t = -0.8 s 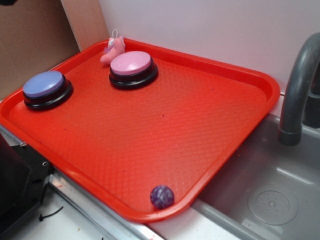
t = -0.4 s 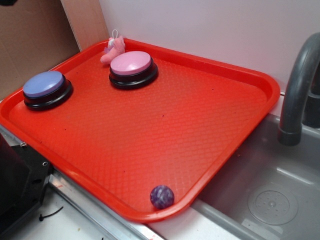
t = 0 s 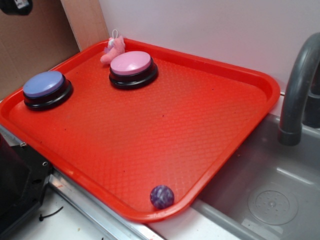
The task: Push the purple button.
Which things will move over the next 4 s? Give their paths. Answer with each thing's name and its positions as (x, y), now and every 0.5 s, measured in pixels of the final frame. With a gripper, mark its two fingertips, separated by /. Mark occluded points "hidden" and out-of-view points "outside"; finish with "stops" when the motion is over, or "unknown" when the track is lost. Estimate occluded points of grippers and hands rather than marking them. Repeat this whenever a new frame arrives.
robot's right gripper: outside/(25, 12) (7, 38)/(35, 40) (25, 67)/(51, 70) (37, 73)/(63, 78) (37, 74)/(61, 80) (29, 69)/(53, 75) (20, 58)/(45, 64) (12, 44)/(38, 52) (14, 41)/(40, 48)

